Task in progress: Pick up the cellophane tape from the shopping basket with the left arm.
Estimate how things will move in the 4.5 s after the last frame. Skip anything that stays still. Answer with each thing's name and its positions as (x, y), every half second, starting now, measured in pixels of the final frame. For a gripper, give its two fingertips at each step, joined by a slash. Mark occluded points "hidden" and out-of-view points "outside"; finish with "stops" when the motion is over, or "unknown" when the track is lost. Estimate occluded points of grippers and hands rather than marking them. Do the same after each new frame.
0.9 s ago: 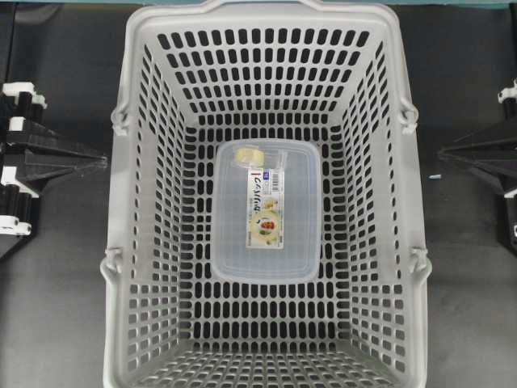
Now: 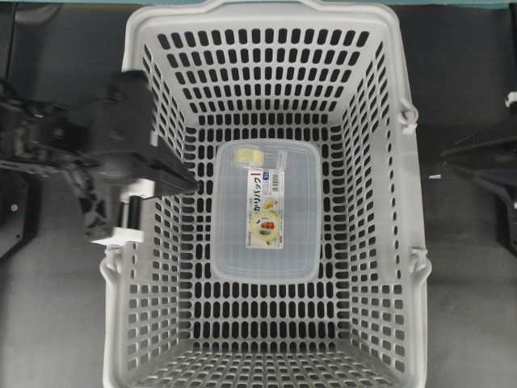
cellophane tape in clear dispenser: (259, 158) hidden hidden (259, 158) (266, 165) (273, 179) (274, 185) (272, 183) (273, 186) (274, 188)
robot's left gripper: (201, 182)/(200, 187) (243, 193)/(242, 209) (274, 185)/(269, 244) (275, 196)/(270, 252) (272, 203)/(268, 245) (276, 190)/(270, 227) (277, 174)/(271, 217) stops
robot's right gripper: (471, 168)/(469, 139) (472, 195)/(466, 122) (473, 199)/(466, 125) (476, 199)/(469, 125) (477, 199)/(469, 126) (477, 199)/(469, 126) (481, 198)/(472, 125) stops

